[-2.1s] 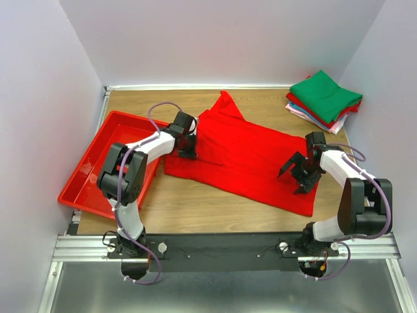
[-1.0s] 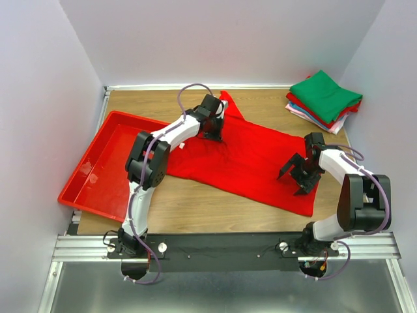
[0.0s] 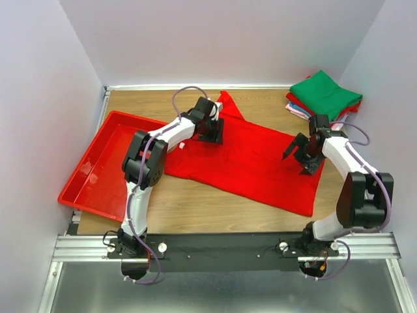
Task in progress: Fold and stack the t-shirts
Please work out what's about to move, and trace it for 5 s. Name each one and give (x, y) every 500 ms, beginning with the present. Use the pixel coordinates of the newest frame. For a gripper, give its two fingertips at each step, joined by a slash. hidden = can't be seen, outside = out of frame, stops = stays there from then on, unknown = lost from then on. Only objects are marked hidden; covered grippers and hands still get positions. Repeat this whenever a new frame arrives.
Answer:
red t-shirt: (242, 158) (242, 160) (244, 173) (245, 177) stops
robot's left gripper: (212, 142)/(222, 143) (208, 148)/(218, 149) (208, 163)/(219, 164) (211, 143)/(223, 144) (210, 124)/(219, 125) (209, 118)/(217, 118) (213, 127)/(219, 127) (212, 128)/(218, 128) stops
robot's right gripper: (284, 160)/(300, 173) (284, 169)/(300, 181) (289, 174)/(305, 188) (293, 169)/(308, 182) (301, 147)/(316, 161) (303, 145)/(317, 159) (307, 147)/(321, 161) stops

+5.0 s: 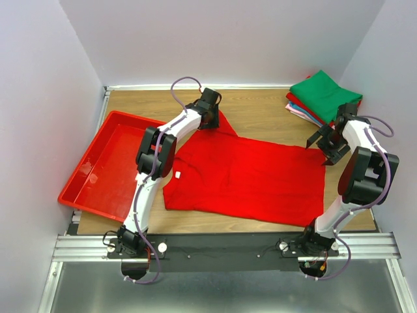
red t-shirt: (245, 177) (245, 177) (245, 177) (245, 177) (245, 177) (245, 177) (245, 178) (246, 178) (245, 182) (245, 185) (244, 186)
robot's left gripper: (209, 127)/(215, 126) (211, 127)/(213, 127) (213, 126)/(213, 126) (216, 121)/(216, 121) (217, 121)/(217, 121) (218, 121)/(218, 121) (217, 114)/(217, 114) (217, 133)/(217, 133) (208, 146)/(208, 146) (203, 163)/(203, 163) (198, 171)/(198, 171)
robot's right gripper: (307, 150)/(322, 164) (307, 151)/(321, 166) (313, 154)/(327, 168) (318, 151)/(330, 163) (319, 151)/(327, 160) (322, 152)/(322, 152) (321, 154)/(321, 154) (324, 157)/(324, 157) (326, 165)/(326, 165) (326, 172)/(326, 172) (326, 177)/(326, 177)

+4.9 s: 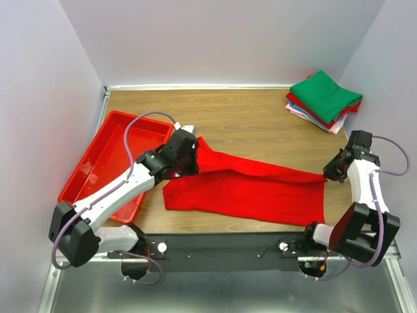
red t-shirt: (244, 186) (244, 186) (244, 187) (245, 186) (252, 172) (257, 165) stops
robot's left gripper: (199, 169)/(199, 169) (195, 178)/(204, 178) (209, 153)/(218, 154) (209, 160)/(218, 161) (219, 144)/(227, 145) (220, 123)/(229, 124) (194, 124)/(203, 124) (187, 133)/(197, 134) (185, 140)/(195, 141) stops
robot's right gripper: (326, 176)/(326, 176) (329, 175)/(334, 181) (323, 172)/(329, 179) (310, 184)/(315, 191) (317, 174)/(323, 181) (324, 160)/(330, 167) (273, 147)/(281, 152) (225, 162)/(233, 164) (226, 171)/(234, 174) (223, 171)/(229, 173) (225, 173)/(231, 175)

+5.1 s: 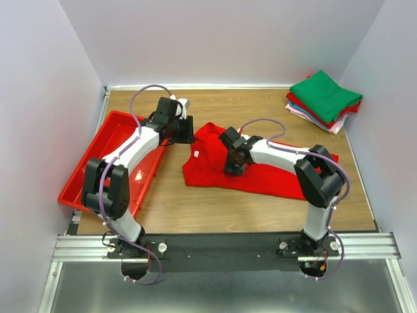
robot's left gripper: (184, 140)/(194, 140) (182, 143)/(192, 144) (192, 145)/(201, 147) (210, 153)/(218, 155) (213, 161)/(220, 163) (213, 161)/(221, 163) (212, 160)/(220, 161) (215, 158)/(223, 159) (218, 159)/(223, 159) (218, 158)/(218, 158) (215, 157)/(215, 157)
robot's right gripper: (226, 173)/(231, 175) (231, 169)/(231, 169) (249, 151)/(249, 151) (253, 148)/(253, 148) (253, 148)/(253, 148) (253, 148)/(253, 148) (252, 146)/(252, 146) (252, 147)/(252, 147) (252, 148)/(252, 148) (247, 149)/(247, 149) (245, 158)/(245, 158)

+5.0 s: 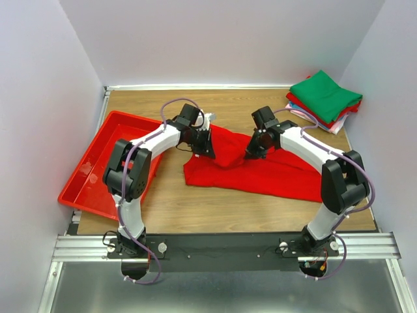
robot's left gripper: (215, 157)/(215, 157) (208, 159)/(208, 159) (207, 165)/(207, 165) (201, 155)/(207, 155) (202, 150)/(208, 150) (212, 162)/(218, 162) (218, 151)/(223, 151) (222, 137)/(227, 137) (219, 122)/(225, 123) (221, 152)/(227, 153) (220, 146)/(225, 147)
robot's right gripper: (245, 158)/(245, 158) (244, 164)/(244, 164) (245, 169)/(245, 169) (244, 170)/(250, 173) (259, 158)/(267, 163) (290, 154)/(298, 159) (289, 165)/(294, 169) (284, 179)/(289, 184) (291, 172)/(297, 178) (292, 180)/(299, 186) (287, 182)/(295, 187)

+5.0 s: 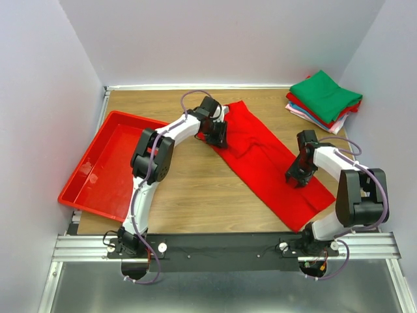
red t-shirt: (266, 164) (259, 160) (250, 158) (246, 157) (245, 156) (245, 156) (245, 156) (245, 156) (245, 156) (245, 156) (244, 151)
robot's left gripper: (220, 146)/(225, 147) (220, 131)/(225, 131) (217, 124)/(222, 125) (216, 120)/(222, 120) (216, 121)/(223, 123) (217, 176)/(224, 178) (211, 192)/(221, 194) (217, 208)/(227, 210) (221, 214)/(231, 217) (231, 217)/(231, 217) (225, 210)/(225, 210)
robot's right gripper: (287, 182)/(295, 187) (270, 182)/(277, 187) (252, 183)/(260, 187) (245, 180)/(254, 184) (266, 197)/(276, 202) (274, 208)/(286, 213) (276, 210)/(283, 213) (278, 211)/(278, 211) (278, 211)/(278, 211) (278, 211)/(278, 211) (276, 200)/(276, 200)

